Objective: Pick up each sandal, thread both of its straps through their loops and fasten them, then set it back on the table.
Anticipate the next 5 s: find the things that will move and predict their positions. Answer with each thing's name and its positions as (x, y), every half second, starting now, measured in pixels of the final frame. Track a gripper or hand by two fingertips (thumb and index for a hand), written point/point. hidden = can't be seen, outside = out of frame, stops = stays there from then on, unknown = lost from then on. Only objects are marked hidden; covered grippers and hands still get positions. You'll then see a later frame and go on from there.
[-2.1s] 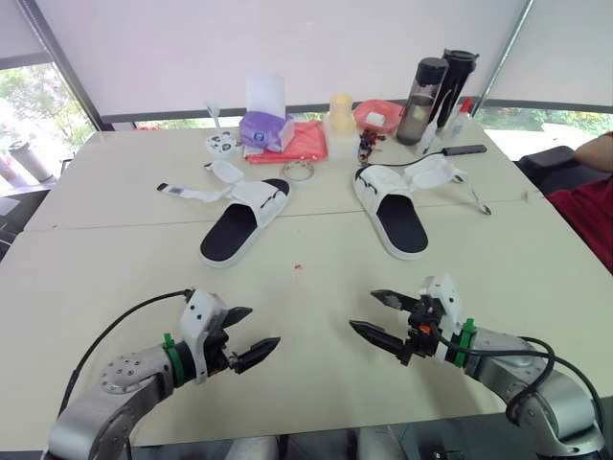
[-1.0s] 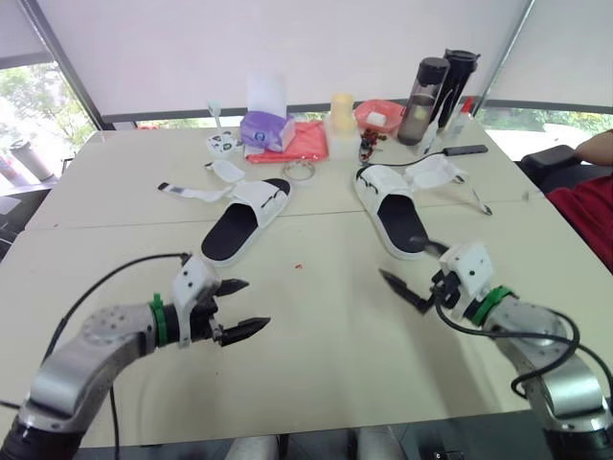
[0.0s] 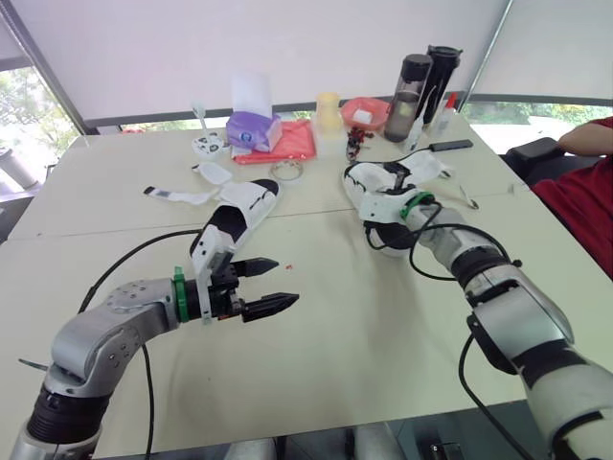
white and black strapped sandal: (384, 201) (375, 199) (370, 187) (366, 266) (356, 286) (344, 284) (333, 283) (332, 282) (335, 283) (341, 286) (343, 287)
left gripper: (280, 264)/(300, 296) (279, 265)/(301, 297) (280, 262)/(302, 294) (278, 263)/(296, 296) (275, 266)/(292, 297) (273, 269)/(290, 298) (271, 273)/(288, 300) (272, 278)/(278, 295) (278, 289)/(274, 294) (302, 309)/(299, 313) (306, 309)/(303, 313)
right gripper: (383, 165)/(377, 187) (374, 183)/(371, 195) (367, 171)/(366, 183) (361, 249)/(365, 259) (351, 268)/(356, 276) (341, 266)/(346, 273) (330, 265)/(335, 271) (365, 232)/(353, 251) (392, 202)/(370, 228) (349, 205)/(355, 214) (340, 189)/(347, 209)

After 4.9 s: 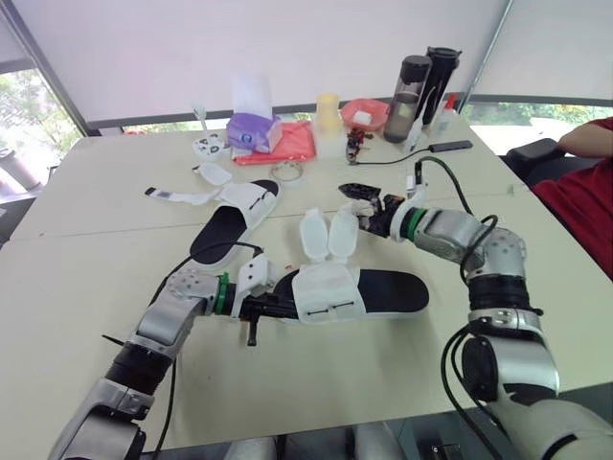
right gripper: (338, 188)/(345, 210) (349, 196)/(354, 206) (345, 193)/(350, 205) (336, 188)/(343, 205) (327, 182)/(336, 205) (333, 175)/(338, 188) (340, 195)/(341, 206) (346, 255)/(340, 284) (348, 283)/(339, 313) (350, 303)/(339, 330) (352, 323)/(338, 347)

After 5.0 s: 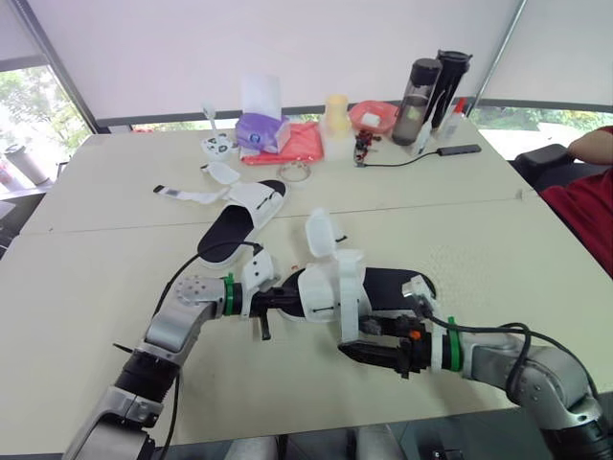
white and black strapped sandal: (350, 288) (350, 288) (351, 287) (351, 286) (351, 286) (352, 286) (353, 287) (353, 287) (358, 290) (366, 303) (360, 298)
right gripper: (352, 323)/(338, 347) (347, 309)/(341, 319) (343, 279)/(340, 282) (348, 270)/(345, 273) (353, 250)/(350, 253) (353, 243)/(350, 246) (350, 260)/(347, 263) (349, 264)/(346, 266) (350, 270)/(347, 273) (351, 280)/(348, 283) (345, 266)/(342, 269)

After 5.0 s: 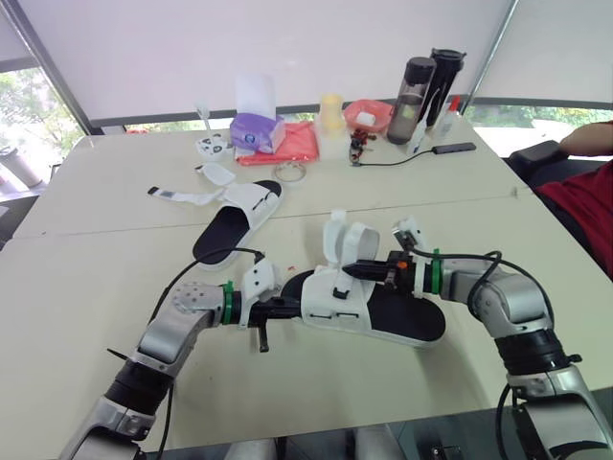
white and black strapped sandal: (360, 298) (366, 299) (374, 302) (377, 305) stops
left gripper: (310, 307)/(307, 312) (319, 314)/(316, 319) (325, 313)/(323, 319) stops
right gripper: (345, 266)/(342, 269) (352, 272)/(349, 274) (356, 276)/(354, 279) (357, 277)/(354, 280) (362, 278)/(359, 281) (359, 276)/(356, 279) (362, 283)/(359, 286) (364, 287)/(362, 290) (372, 290)/(369, 293) (359, 304)/(356, 307) (381, 268)/(372, 295)

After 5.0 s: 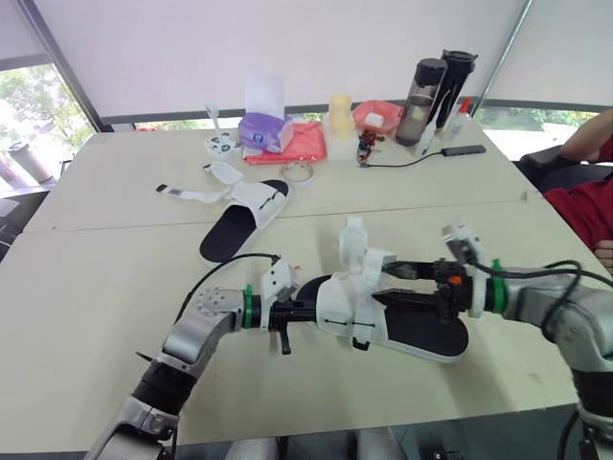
white and black strapped sandal: (378, 310) (352, 291) (353, 290) (351, 290) (347, 294) (348, 300) (349, 301) (349, 302) (353, 302) stops
left gripper: (327, 310)/(324, 316) (327, 332)/(323, 336) (329, 332)/(325, 336) (321, 319)/(318, 325) (311, 292)/(308, 299) (310, 284)/(307, 290) (306, 292)/(303, 299) (306, 293)/(303, 300) (308, 293)/(305, 300) stops
right gripper: (381, 268)/(372, 295) (386, 336)/(375, 368) (382, 320)/(371, 346) (361, 333)/(357, 336) (362, 339)/(359, 343) (358, 348)/(355, 352) (352, 382)/(349, 386) (348, 392)/(346, 397) (351, 346)/(348, 351) (348, 304)/(345, 308) (349, 267)/(342, 274)

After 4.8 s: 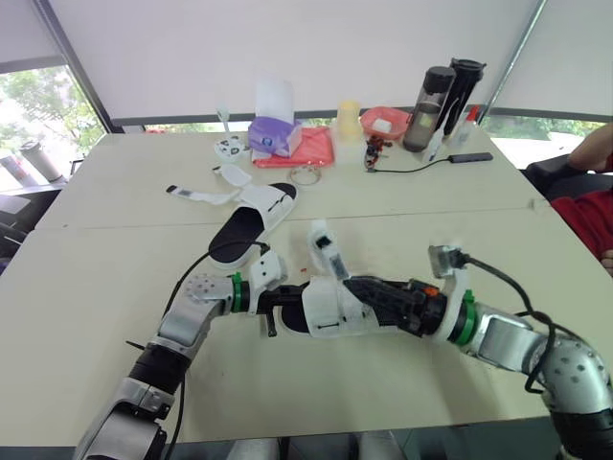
left gripper: (312, 294)/(309, 300) (312, 293)/(309, 299) (312, 292)/(309, 299) (312, 292)/(309, 299) (312, 292)/(309, 298) (312, 291)/(309, 298) (312, 291)/(309, 297) (310, 287)/(307, 294) (307, 282)/(304, 289) (304, 285)/(301, 292) (300, 299)/(297, 305)
right gripper: (346, 279)/(343, 283) (353, 250)/(339, 261) (342, 248)/(333, 256) (338, 248)/(335, 251) (346, 239)/(343, 242) (347, 245)/(344, 248) (343, 257)/(341, 260) (349, 255)/(347, 258) (361, 245)/(359, 248) (359, 233)/(359, 239) (334, 218)/(343, 233)
human hand: (611, 249)/(604, 254) (611, 249)/(604, 254) (611, 249)/(603, 253) (611, 249)/(603, 254) (609, 248)/(601, 253) (604, 245)/(595, 250) (602, 243)/(593, 249) (601, 242)/(592, 248) (600, 240)/(589, 245) (598, 238)/(588, 242) (598, 235)/(586, 240)

